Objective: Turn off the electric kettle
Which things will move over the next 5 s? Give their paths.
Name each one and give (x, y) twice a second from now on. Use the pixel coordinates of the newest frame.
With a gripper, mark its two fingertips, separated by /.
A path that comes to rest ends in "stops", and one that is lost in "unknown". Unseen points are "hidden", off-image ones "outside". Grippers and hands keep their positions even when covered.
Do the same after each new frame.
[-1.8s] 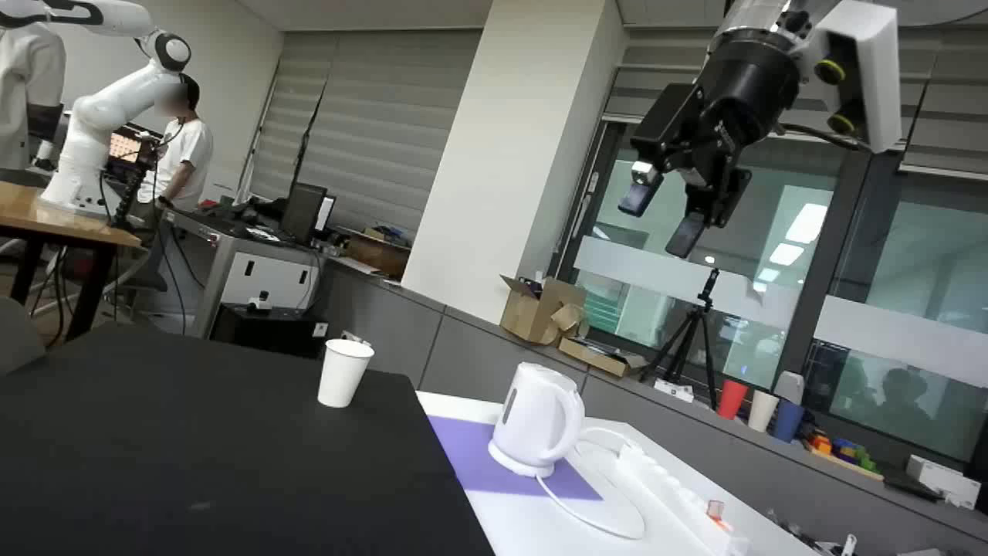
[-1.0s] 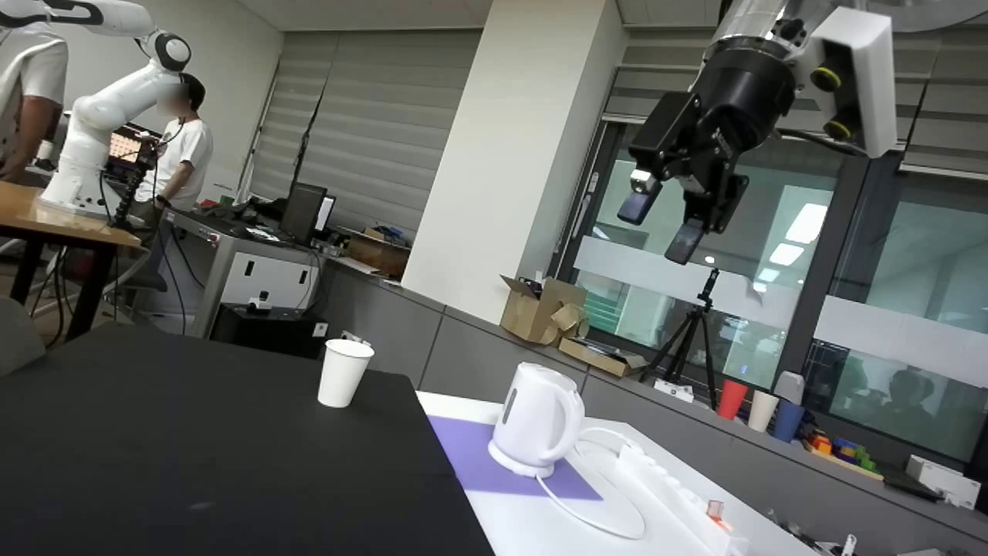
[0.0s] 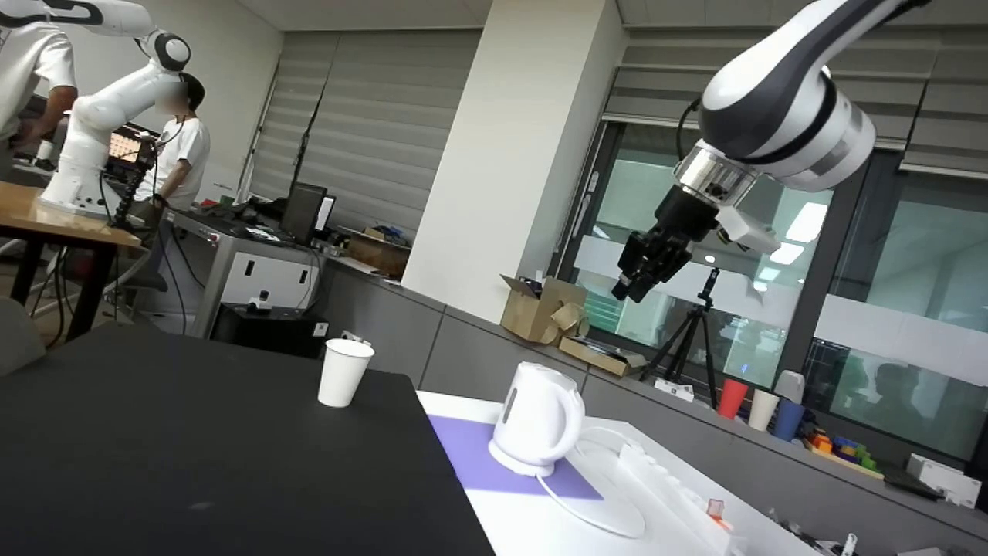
gripper: (633, 298)/(618, 297) (594, 323)/(594, 323) (590, 336)/(589, 336) (590, 336)/(589, 336) (581, 356)/(581, 356) (577, 383)/(577, 383) (579, 391)/(578, 391) (576, 388)/(576, 388) (569, 379)/(569, 379) (577, 384)/(577, 384) (583, 383)/(583, 383)

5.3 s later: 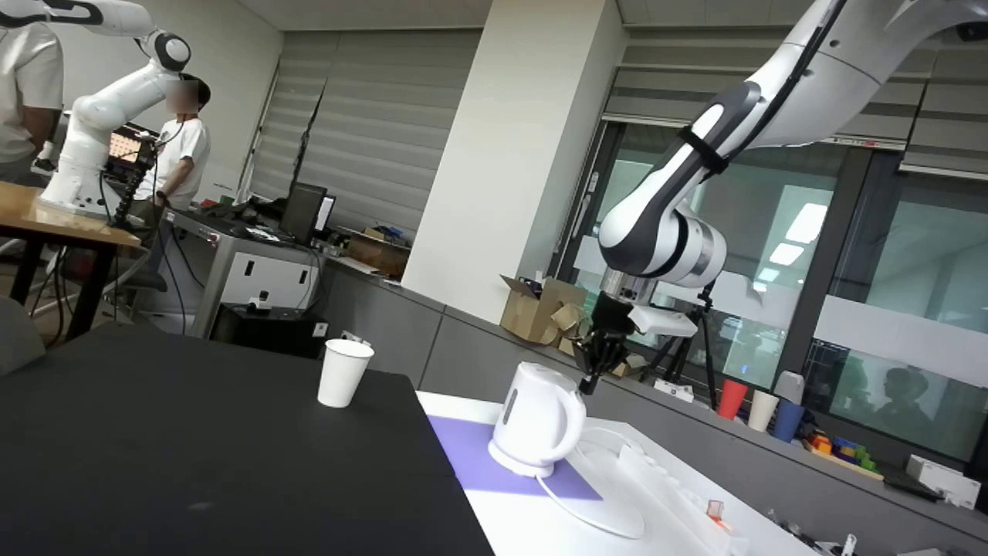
gripper: (585, 392)/(585, 392) (588, 396)/(588, 396) (590, 399)/(590, 399) (583, 392)/(583, 392) (579, 390)/(579, 390) (571, 385)/(570, 385) (569, 381)/(569, 381) (573, 385)/(573, 385) stops

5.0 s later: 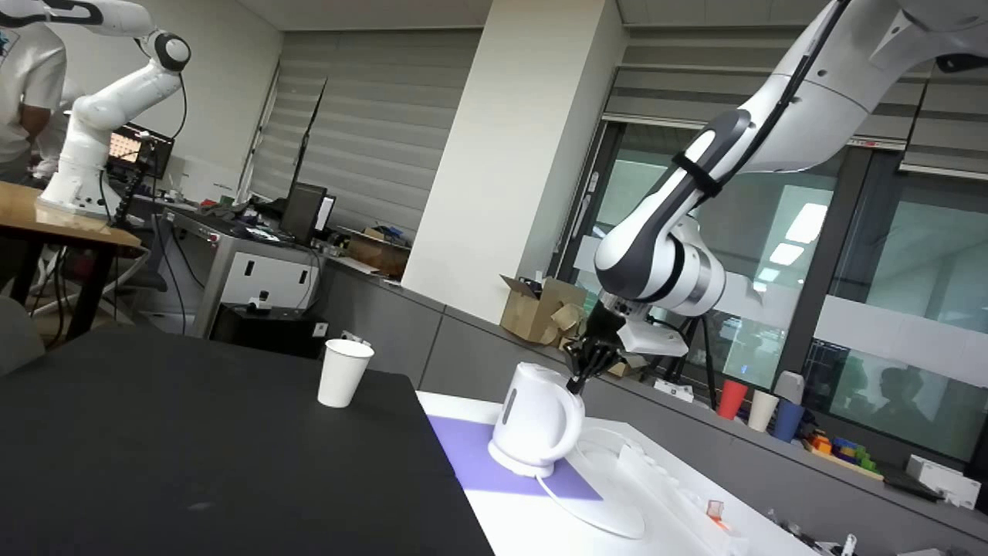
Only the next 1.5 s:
gripper: (572, 390)/(572, 390) (573, 382)/(572, 382) (589, 363)/(582, 363) (609, 361)/(587, 359)

